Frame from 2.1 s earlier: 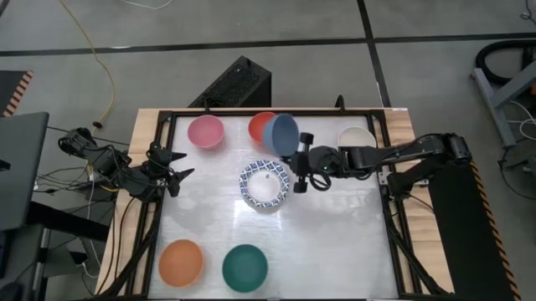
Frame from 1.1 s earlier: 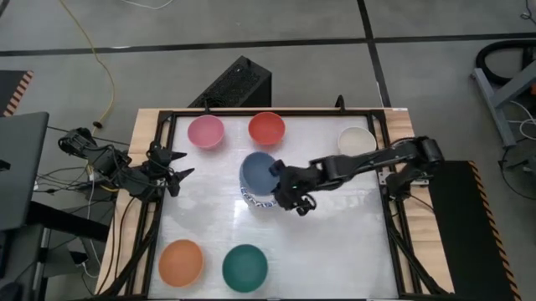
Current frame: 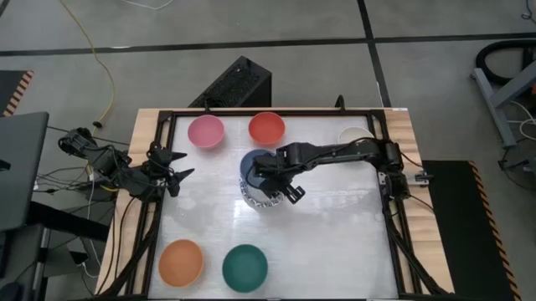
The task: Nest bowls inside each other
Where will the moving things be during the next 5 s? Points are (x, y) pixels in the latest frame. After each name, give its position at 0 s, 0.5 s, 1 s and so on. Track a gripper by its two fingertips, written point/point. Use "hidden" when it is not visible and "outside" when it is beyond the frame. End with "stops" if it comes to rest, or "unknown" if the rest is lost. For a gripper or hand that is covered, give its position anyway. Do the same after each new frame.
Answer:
blue bowl: (260, 170) (263, 176) (264, 180) (264, 180) (264, 180) (264, 178) stops

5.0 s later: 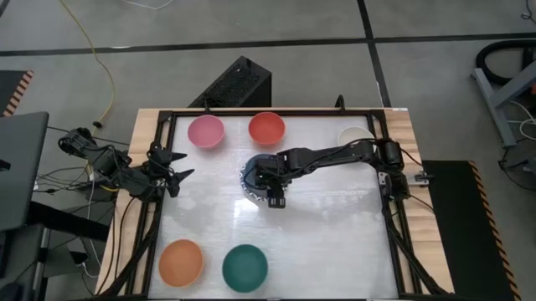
white bowl: (357, 145) (357, 145) (357, 145) (357, 145) (357, 145) (357, 145) (356, 145) (353, 145) (340, 137) (321, 121) (301, 105)
robot's right gripper: (268, 194)/(268, 182) (268, 175)/(271, 164) (304, 152)/(311, 144) (342, 134)/(352, 130) (339, 146)/(348, 143) (333, 147)/(341, 144) (335, 151)/(341, 148) (337, 152)/(337, 151) (326, 148)/(326, 148) (310, 136)/(310, 136) (285, 122)/(285, 122)

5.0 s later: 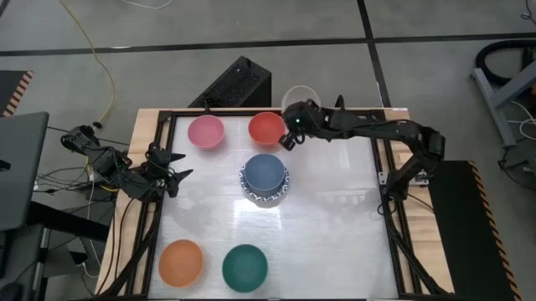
white bowl: (301, 105) (274, 128) (263, 148) (265, 160) (266, 164) (264, 168) (264, 170) (264, 169) (264, 167) stops
robot's right gripper: (285, 122)/(285, 122) (269, 150)/(269, 150) (267, 173)/(267, 173) (273, 181)/(273, 181) (274, 191)/(274, 190) (274, 188)/(274, 188) (274, 187)/(274, 187) (272, 187)/(272, 187) (272, 185)/(270, 183) (270, 180)/(269, 177) (270, 182)/(268, 175)

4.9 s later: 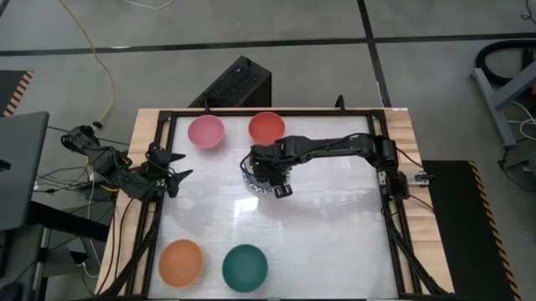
robot's right gripper: (270, 182)/(268, 176) (267, 183)/(265, 172) (277, 159)/(281, 151) (285, 155)/(288, 150) (286, 158)/(289, 153) (284, 144)/(288, 139) (285, 126)/(290, 122) (282, 122)/(291, 117) (281, 121)/(290, 117) (281, 126)/(290, 122) (280, 129)/(288, 125)

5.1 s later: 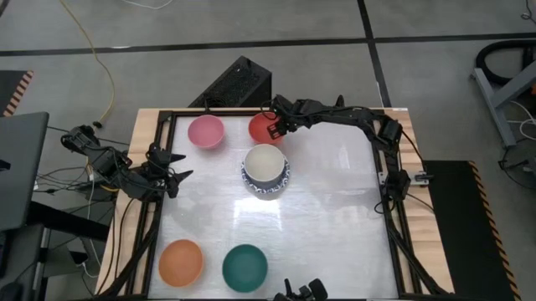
red bowl: (266, 129) (270, 133) (265, 133) (259, 124) (258, 135) (260, 164) (268, 165) (275, 166) (280, 170) (275, 179) (287, 165)
robot's left gripper: (187, 157)/(193, 171) (187, 157)/(193, 171) (187, 157)/(193, 171) (187, 157)/(193, 171) (187, 156)/(193, 170) (187, 156)/(193, 170) (187, 158)/(193, 172) (189, 162)/(196, 176) (192, 165)/(199, 179) (196, 168)/(201, 183) (197, 168)/(202, 183)
robot's right gripper: (280, 129)/(288, 125) (282, 131)/(284, 130) (279, 125)/(280, 125) (273, 115)/(274, 115) (271, 126)/(271, 126) (272, 149)/(272, 149) (273, 145)/(273, 145) (288, 143)/(289, 143) (279, 149)/(279, 149) (270, 176)/(270, 176) (229, 174)/(229, 174)

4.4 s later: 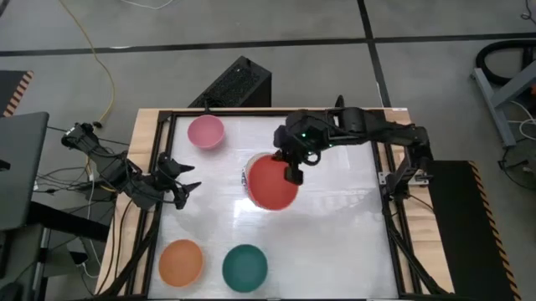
red bowl: (272, 182) (284, 168) (297, 153) (312, 144) (308, 164) (283, 169) (272, 166) (270, 165) stops
robot's right gripper: (273, 163)/(273, 162) (233, 197)/(233, 196) (277, 106)/(277, 105) (327, 132)/(327, 132) (320, 161)/(321, 161) (295, 158)/(295, 158) (273, 157)/(274, 157) (279, 153)/(279, 153) stops

